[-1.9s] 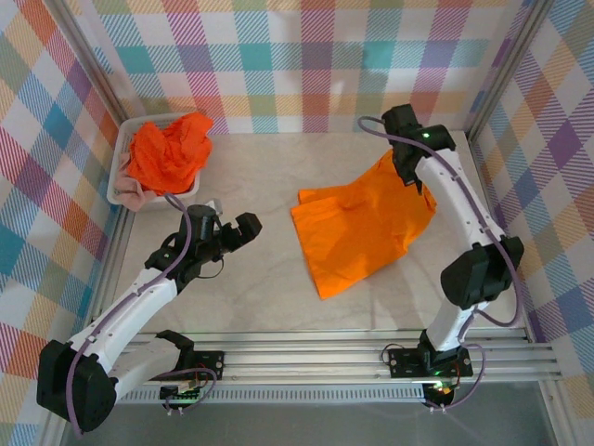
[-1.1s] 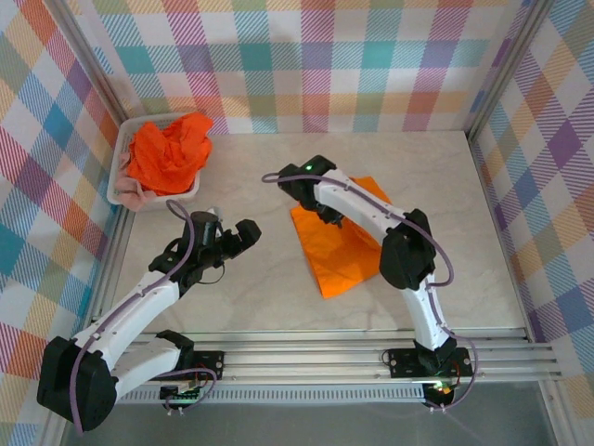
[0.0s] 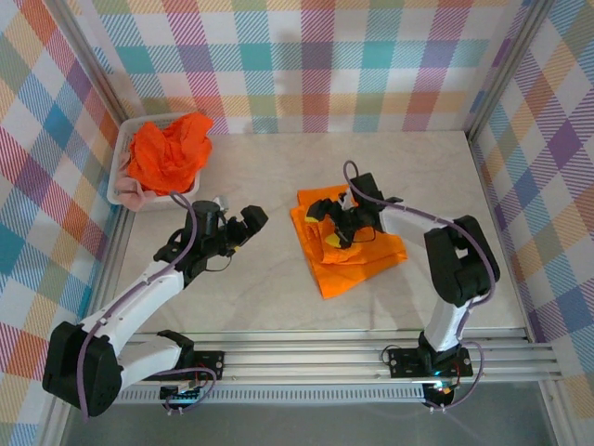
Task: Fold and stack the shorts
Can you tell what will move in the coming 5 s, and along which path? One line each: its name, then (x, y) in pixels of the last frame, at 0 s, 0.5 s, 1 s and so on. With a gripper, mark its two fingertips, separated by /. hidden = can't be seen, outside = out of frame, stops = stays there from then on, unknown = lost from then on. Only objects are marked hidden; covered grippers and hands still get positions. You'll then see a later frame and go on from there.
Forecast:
light orange shorts: (346, 238) (348, 239) (349, 239) (352, 237) (356, 233) (355, 234) (346, 242) (340, 249) stops
robot's left gripper: (245, 235)/(265, 216) (275, 218)/(294, 203) (311, 230)/(329, 218) (315, 235)/(328, 225) (323, 227)/(324, 226) (329, 212)/(329, 212) (316, 211)/(316, 211) (292, 234)/(301, 229) (315, 212)/(334, 194) (320, 231)/(338, 214) (318, 228)/(337, 211)
robot's right gripper: (307, 220)/(325, 239) (321, 225)/(342, 239) (333, 254)/(358, 253) (330, 266)/(350, 263) (343, 262)/(345, 262) (345, 241)/(346, 241) (332, 261)/(333, 261) (302, 287)/(317, 289) (318, 247)/(335, 259) (323, 265)/(339, 282) (311, 246)/(326, 260)

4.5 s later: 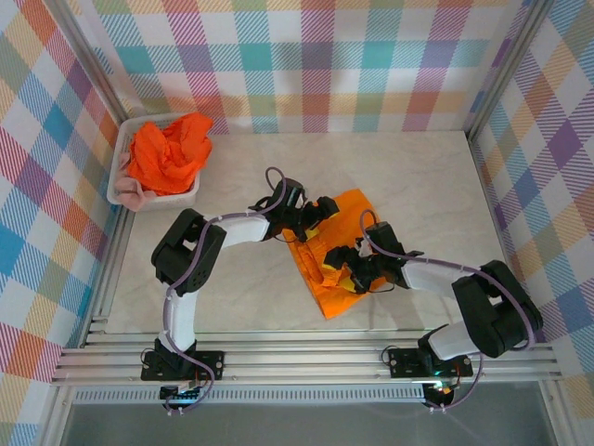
light orange shorts: (340, 249) (340, 247) (341, 245) (342, 243) (342, 243) (377, 235) (436, 238) (454, 238) stops
robot's left gripper: (320, 231)/(338, 213) (318, 228)/(337, 211) (261, 189)/(280, 170) (235, 200)/(258, 184) (216, 219)/(241, 202) (216, 222)/(241, 205) (217, 224)/(241, 208) (200, 221)/(227, 203) (148, 173)/(176, 151) (179, 152)/(203, 140) (194, 159)/(208, 156)
robot's right gripper: (323, 265)/(339, 282) (311, 246)/(326, 261) (306, 262)/(321, 279) (296, 238)/(321, 242) (302, 256)/(321, 250) (342, 242)/(352, 240) (400, 237)/(411, 237) (416, 238)/(428, 238) (390, 198)/(419, 200) (381, 204)/(409, 207) (380, 206)/(407, 210)

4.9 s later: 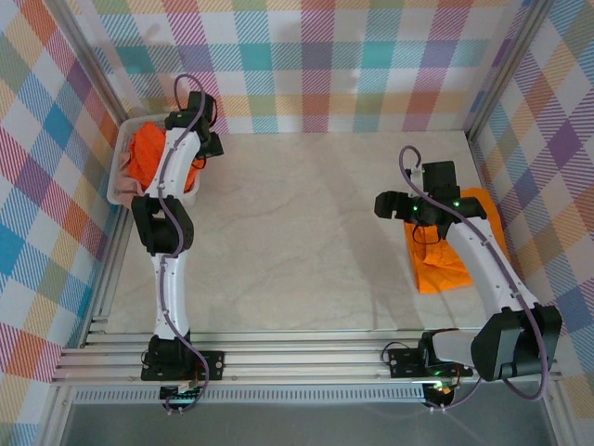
red-orange drawstring shorts: (169, 154) (169, 154) (208, 163) (247, 171) (281, 184) (311, 206) (323, 215) (325, 215) (322, 216) (285, 213) (274, 214)
robot's left gripper: (194, 156)/(211, 152) (195, 153)/(196, 153) (163, 87)/(163, 87) (194, 25)/(194, 25) (290, 73)/(290, 73) (314, 147)/(348, 146) (247, 197)/(273, 183) (276, 211)/(293, 200) (296, 207)/(296, 206) (271, 161)/(271, 160) (307, 202)/(336, 196)
robot's right gripper: (380, 205)/(407, 209) (379, 209)/(407, 212) (378, 204)/(404, 208) (380, 198)/(407, 201) (379, 195)/(404, 200) (379, 198)/(405, 203) (336, 210)/(363, 208) (330, 205)/(358, 208) (323, 200)/(336, 203) (271, 144)/(275, 146) (350, 171)/(366, 178)

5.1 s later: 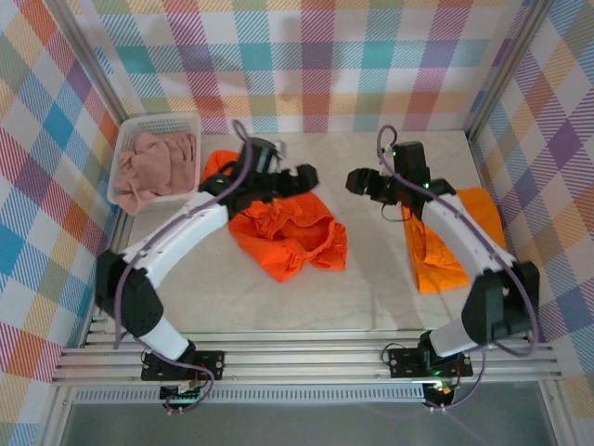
red-orange drawstring shorts: (274, 215) (271, 213) (269, 212) (271, 211) (275, 211) (278, 205) (278, 206) (258, 199) (232, 189) (227, 192) (280, 228)
robot's left gripper: (287, 189)/(315, 180) (274, 213)/(298, 210) (273, 220)/(296, 224) (272, 211)/(283, 214) (288, 165)/(288, 165) (290, 144)/(290, 144) (290, 149)/(290, 149) (271, 147)/(271, 147) (171, 81)/(171, 81) (251, 77)/(251, 76) (329, 158)/(348, 155)
robot's right gripper: (348, 183)/(366, 188) (321, 229)/(344, 227) (329, 230)/(356, 227) (331, 234)/(358, 231) (324, 241)/(347, 237) (305, 239)/(327, 233) (304, 240)/(325, 239) (292, 234)/(293, 234) (186, 217)/(186, 217) (301, 201)/(301, 202) (362, 256)/(365, 257)

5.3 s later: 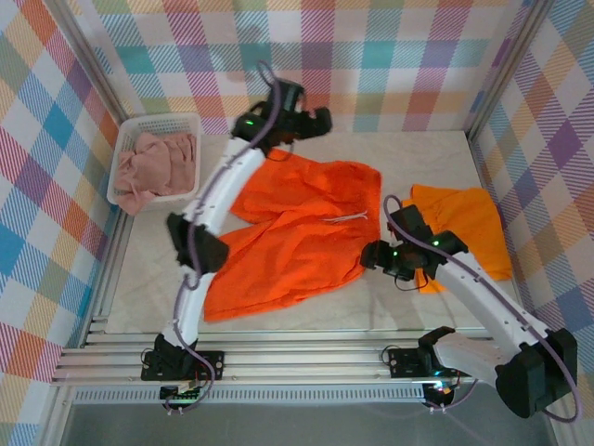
robot's left gripper: (291, 128)/(324, 121) (242, 184)/(272, 173) (220, 241)/(239, 231) (222, 252)/(239, 245) (223, 257)/(238, 251) (230, 239)/(230, 239) (217, 215)/(217, 215) (210, 211)/(228, 199) (236, 239)/(259, 220) (251, 274)/(276, 257) (247, 280)/(269, 262)
robot's right gripper: (365, 261)/(386, 268) (328, 206)/(351, 213) (303, 206)/(322, 214) (315, 241)/(335, 249) (314, 239)/(335, 247) (315, 240)/(335, 247) (324, 262)/(346, 270) (326, 265)/(347, 274) (311, 195)/(332, 204) (340, 179)/(360, 192) (350, 174)/(368, 187)

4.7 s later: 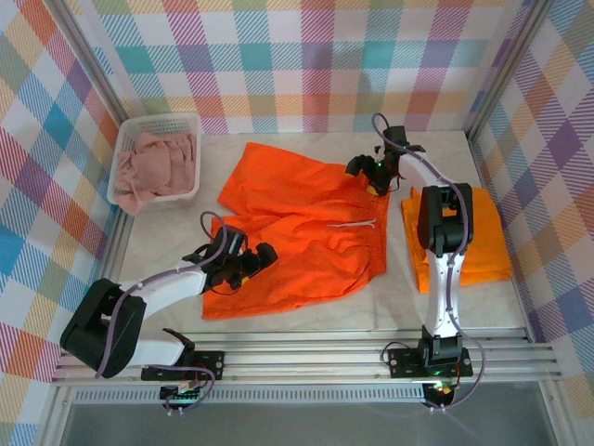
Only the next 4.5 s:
robot's left gripper: (249, 275)/(273, 258) (245, 282)/(267, 265) (216, 269)/(237, 245) (204, 316)/(224, 288) (204, 318)/(225, 290) (206, 314)/(226, 287) (208, 311)/(229, 284) (215, 299)/(236, 274) (216, 303)/(234, 280) (228, 325)/(244, 306)
robot's right gripper: (347, 175)/(366, 189) (351, 171)/(369, 186) (354, 159)/(373, 175) (362, 195)/(383, 211) (369, 246)/(387, 260) (367, 259)/(381, 269) (371, 258)/(374, 260) (368, 240)/(369, 240) (374, 234)/(375, 235) (378, 232)/(379, 232)

